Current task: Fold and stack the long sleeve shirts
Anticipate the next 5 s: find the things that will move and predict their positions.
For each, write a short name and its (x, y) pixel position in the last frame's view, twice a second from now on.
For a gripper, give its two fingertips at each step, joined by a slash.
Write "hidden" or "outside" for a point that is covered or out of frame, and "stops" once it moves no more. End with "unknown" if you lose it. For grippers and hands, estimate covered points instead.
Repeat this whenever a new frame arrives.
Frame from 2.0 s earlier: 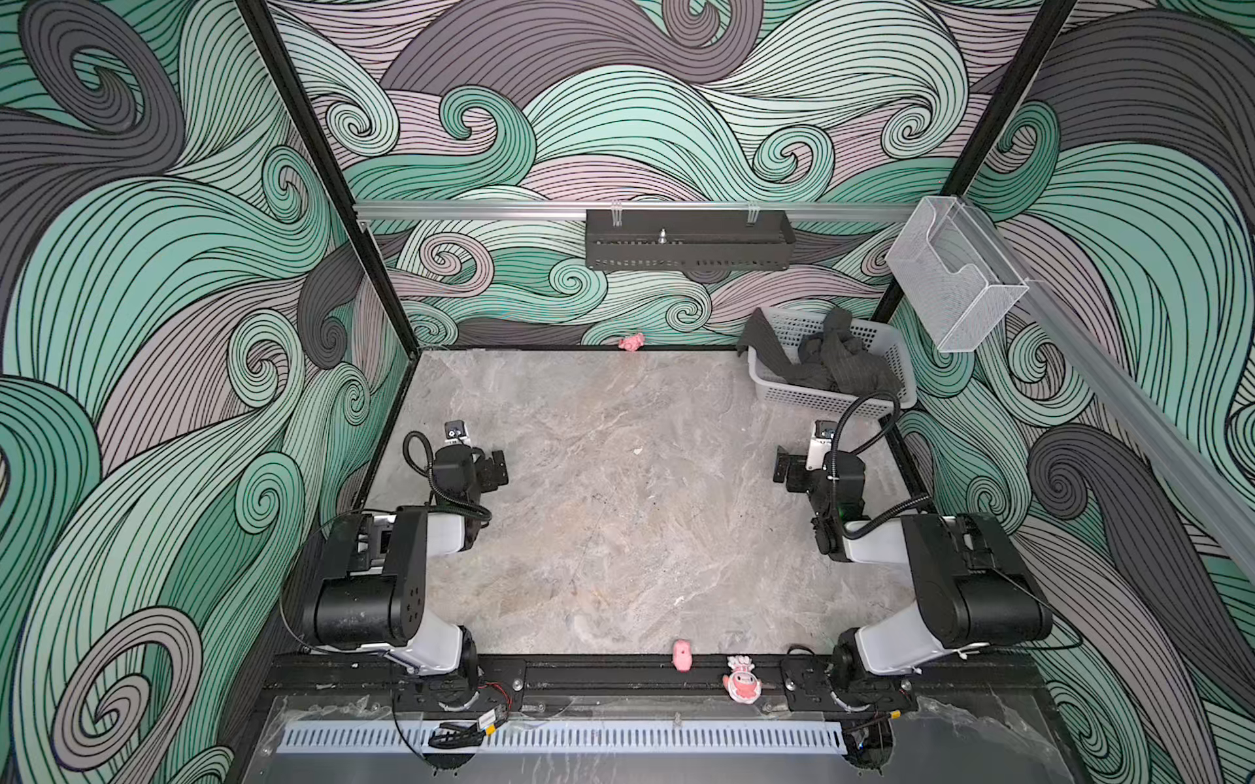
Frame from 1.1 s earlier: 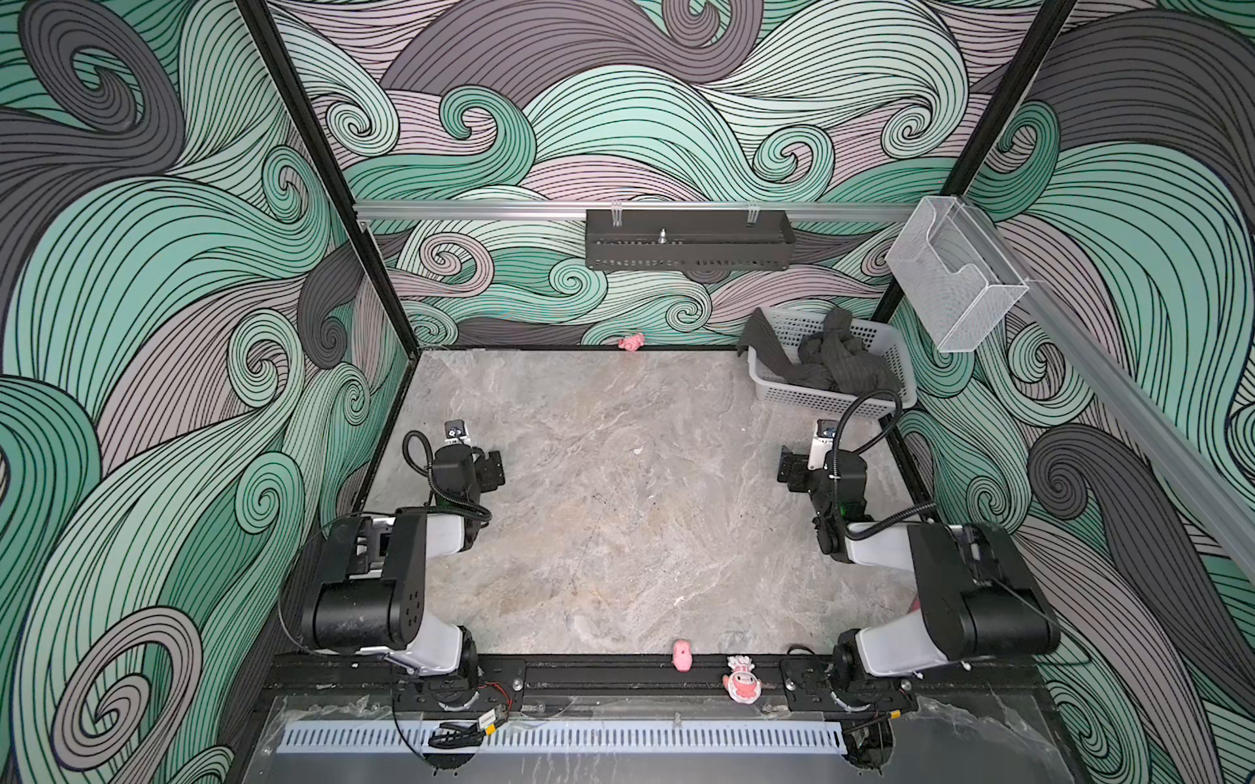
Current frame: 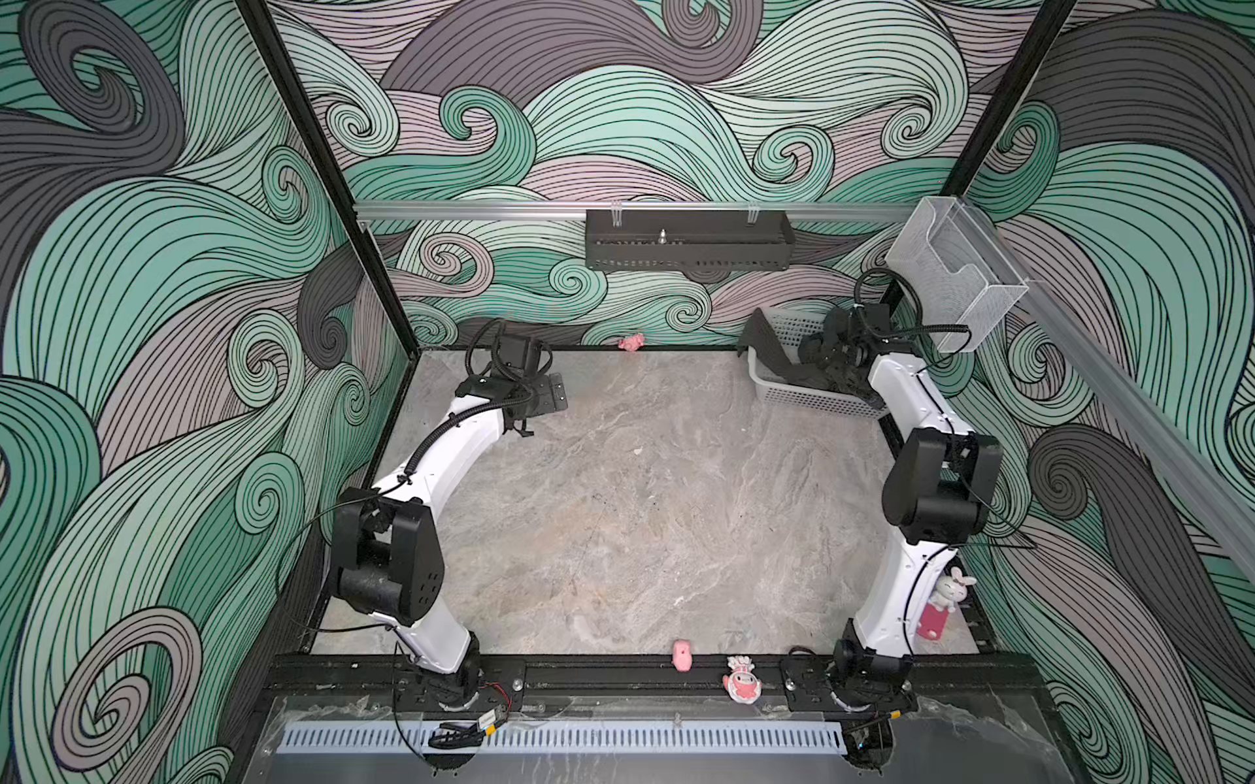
dark grey striped long sleeve shirt: (829, 359) (829, 358) (816, 339) (766, 282) (732, 345) (698, 408) (673, 455) (673, 455) (665, 455) (657, 458) (658, 464)
left gripper: (565, 408)/(559, 378) (564, 406)/(558, 376) (558, 406)/(552, 377) (544, 417)/(538, 388) (553, 438)/(546, 412) (562, 459)/(555, 437) (577, 481)/(573, 463) (598, 495)/(601, 483) (591, 479)/(591, 470) (576, 470)/(574, 458) (572, 494)/(569, 477)
right gripper: (826, 368)/(826, 343) (821, 364)/(819, 348) (837, 317)/(836, 307) (809, 232)/(809, 220) (766, 306)/(764, 292) (724, 381)/(719, 363) (671, 441)/(662, 422) (627, 447)/(617, 434) (642, 418)/(634, 410) (644, 411)/(634, 402) (613, 451)/(597, 441)

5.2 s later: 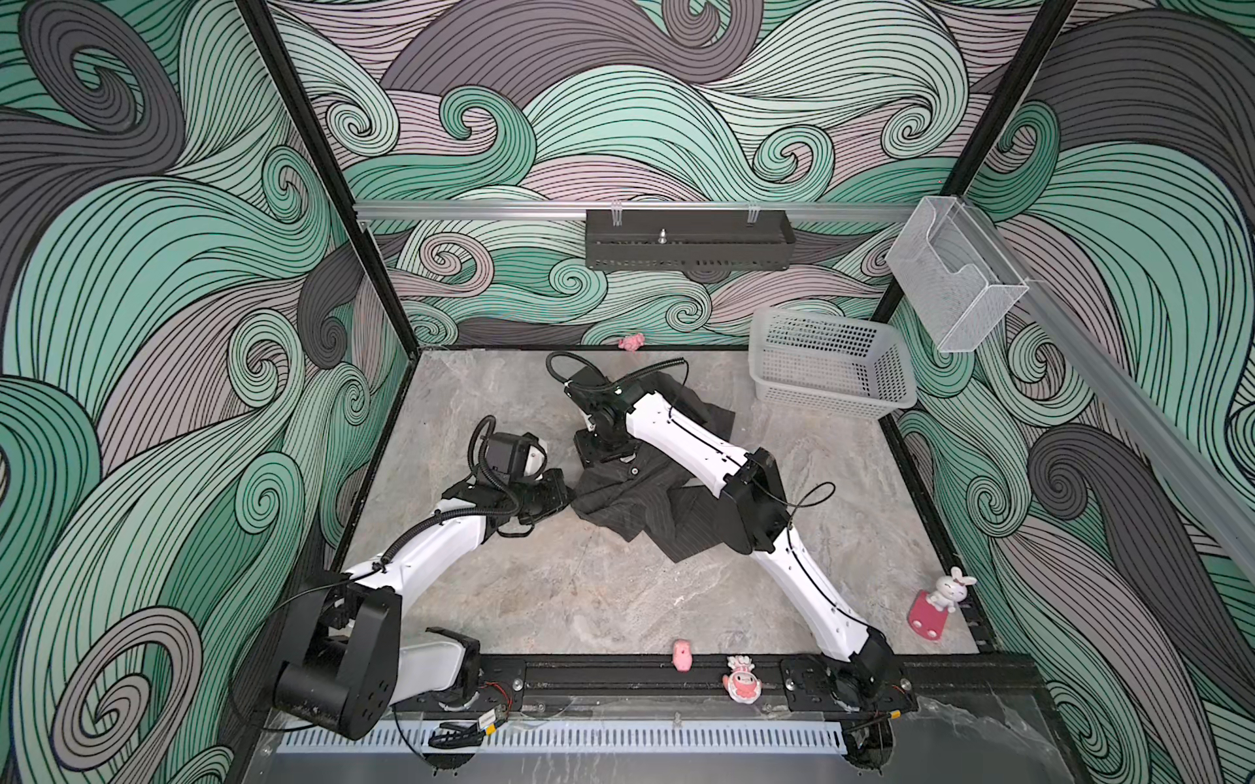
dark grey striped long sleeve shirt: (659, 466) (644, 459) (603, 442) (577, 436) (584, 444) (586, 445) (618, 435) (653, 417) (658, 404) (674, 406) (691, 429)
left gripper: (571, 504)/(567, 484) (556, 459)/(554, 452) (563, 409)/(561, 400) (602, 459)/(601, 445) (575, 494)/(571, 474) (540, 468)/(531, 446) (542, 464)/(539, 443) (569, 468)/(579, 444) (608, 459)/(617, 435) (619, 435)/(627, 412) (613, 418)/(626, 394)
right gripper: (600, 466)/(582, 457) (618, 427)/(605, 412) (649, 383)/(646, 358) (667, 411)/(666, 385) (642, 443)/(642, 425) (625, 436)/(624, 425) (653, 361)/(653, 352) (664, 294)/(664, 284) (670, 278)/(670, 268) (698, 288)/(698, 278) (736, 328)/(736, 318)

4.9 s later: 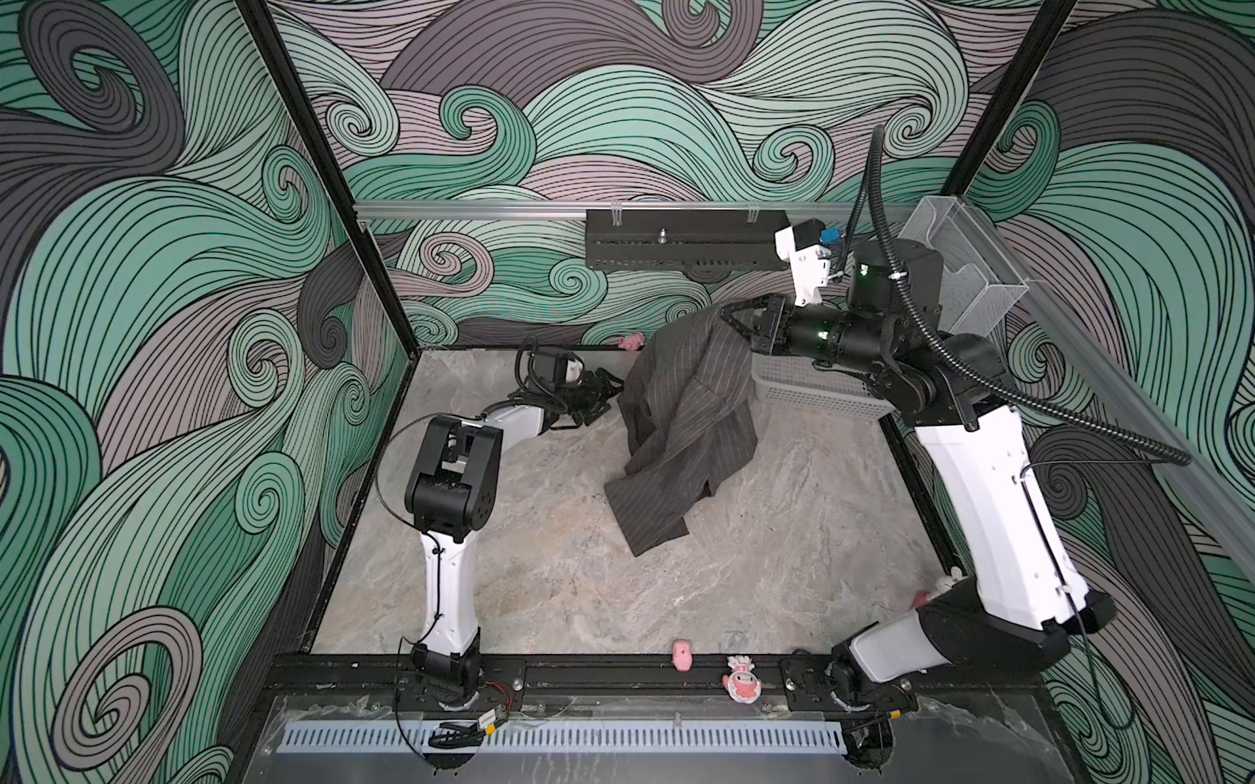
dark grey striped long sleeve shirt: (686, 421) (709, 453) (720, 463) (674, 452) (635, 447) (631, 456) (634, 466) (637, 474) (632, 467) stops
left gripper: (610, 406)/(624, 382) (629, 450)/(640, 429) (644, 450)/(649, 437) (584, 418)/(586, 410) (515, 377)/(516, 369) (500, 392)/(506, 381) (496, 421)/(512, 407) (496, 440)/(516, 424) (512, 387)/(523, 375) (532, 333)/(536, 324) (559, 361)/(567, 352)
right gripper: (724, 318)/(724, 308) (789, 371)/(789, 361) (818, 403)/(818, 393) (781, 406)/(782, 396) (743, 401)/(745, 391) (738, 417)/(740, 407) (742, 437)/(743, 428) (745, 453)/(745, 443) stops

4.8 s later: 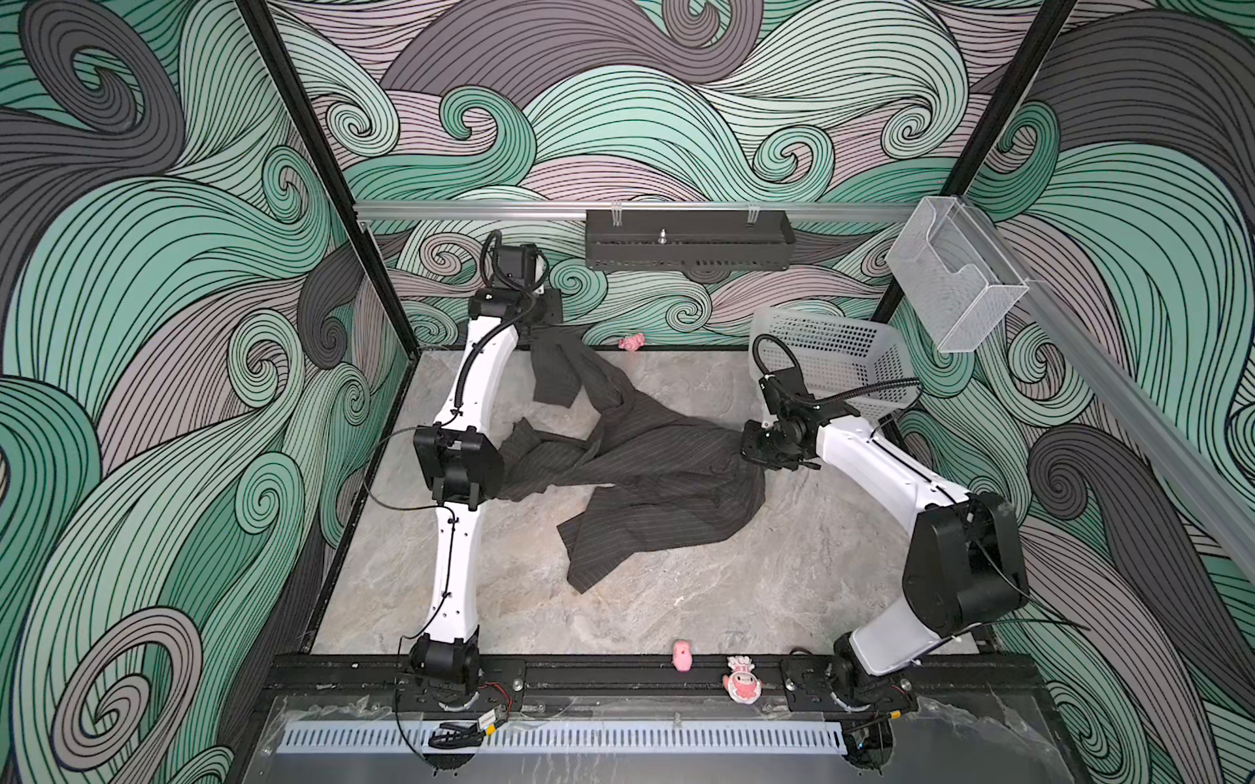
dark grey striped long sleeve shirt: (633, 465) (633, 463) (632, 463) (630, 458) (636, 460) (637, 461) (637, 462) (639, 463) (653, 442) (641, 445) (629, 449)
left gripper: (553, 321)/(557, 314) (568, 421)/(581, 408) (571, 465)/(583, 456) (574, 376)/(582, 370) (556, 362)/(570, 352) (531, 405)/(551, 391) (507, 455)/(531, 439) (518, 455)/(532, 446) (501, 381)/(510, 373) (477, 424)/(485, 416) (473, 452)/(482, 444)
right gripper: (745, 451)/(745, 441) (742, 449)/(742, 439) (741, 458)/(741, 448) (749, 467)/(749, 457) (756, 461)/(756, 451) (756, 454)/(756, 444) (755, 448)/(755, 438) (755, 447)/(755, 437) (760, 411)/(760, 401) (751, 435)/(751, 425) (739, 448)/(740, 427)

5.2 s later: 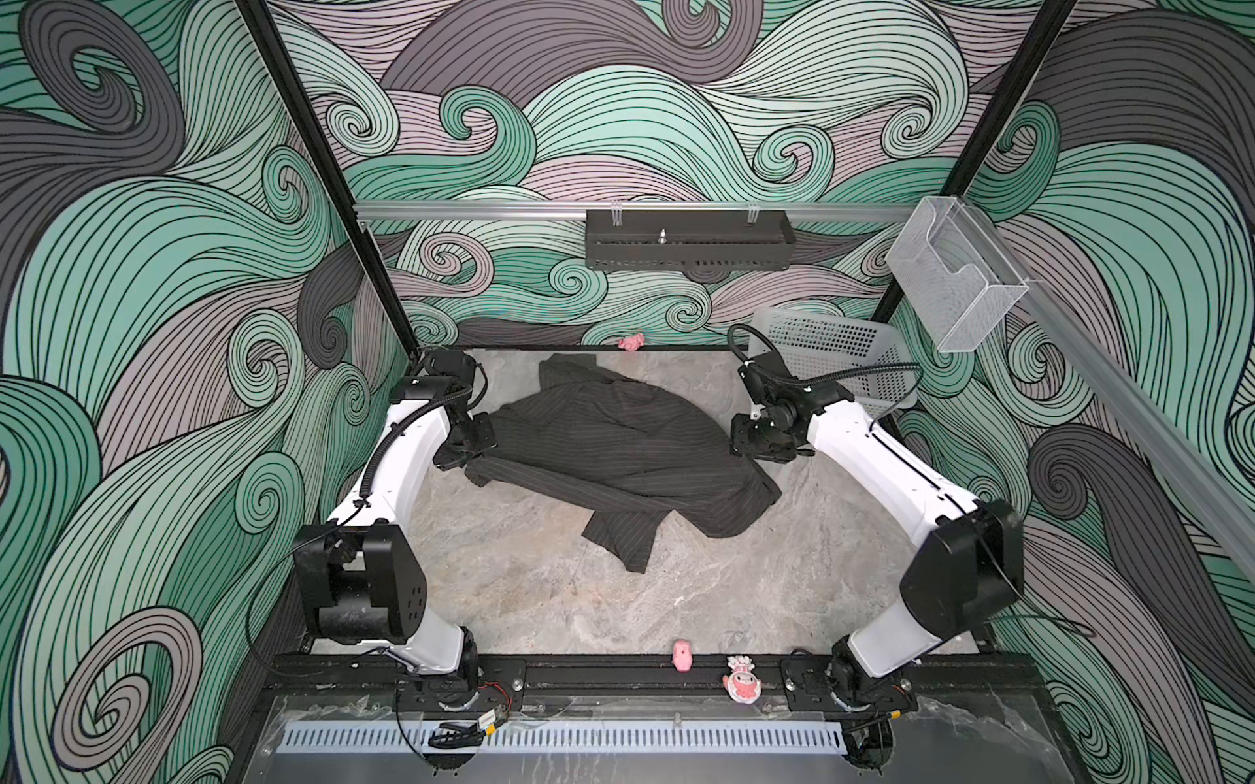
dark grey striped long sleeve shirt: (625, 451) (625, 451) (625, 451) (625, 451) (622, 451) (592, 476) (592, 480) stops
left gripper: (473, 459)/(482, 451) (473, 459)/(482, 451) (472, 459)/(482, 451) (470, 461)/(480, 453) (467, 472)/(477, 465) (435, 496)/(445, 486) (445, 491)/(461, 480) (455, 487)/(478, 474) (465, 482)/(494, 468) (471, 480)/(501, 463) (498, 451)/(522, 437)
right gripper: (733, 451)/(735, 423) (667, 517)/(660, 495) (624, 543)/(615, 529) (642, 517)/(636, 507) (655, 455)/(649, 443) (630, 541)/(624, 529) (662, 517)/(651, 505) (694, 493)/(678, 481) (726, 468)/(706, 457) (716, 466)/(698, 455) (705, 467)/(693, 457)

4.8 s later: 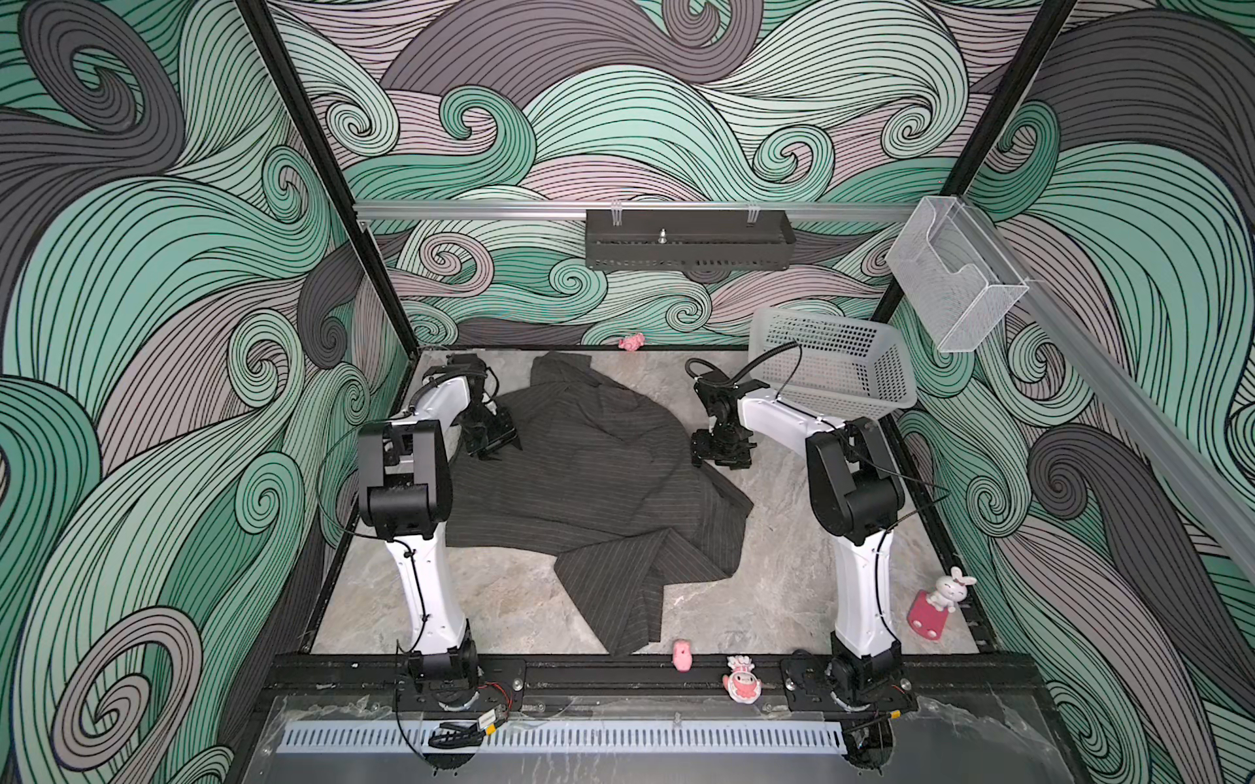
dark grey striped long sleeve shirt: (590, 488) (596, 488) (584, 500) (584, 504) (584, 504) (584, 504) (583, 505) (571, 517) stops
left gripper: (492, 459)/(520, 441) (510, 437)/(527, 429) (471, 459)/(493, 446) (475, 458)/(504, 440) (477, 449)/(506, 432) (478, 443)/(507, 425) (469, 437)/(499, 421) (450, 435)/(480, 418) (441, 438)/(470, 419) stops
right gripper: (708, 466)/(694, 455) (698, 468)/(690, 461) (734, 466)/(724, 458) (742, 458)/(723, 446) (725, 452)/(706, 440) (704, 438)/(685, 429) (666, 430)/(656, 424) (600, 488)/(590, 480) (625, 484)/(612, 471) (627, 465)/(610, 457) (621, 460)/(606, 454)

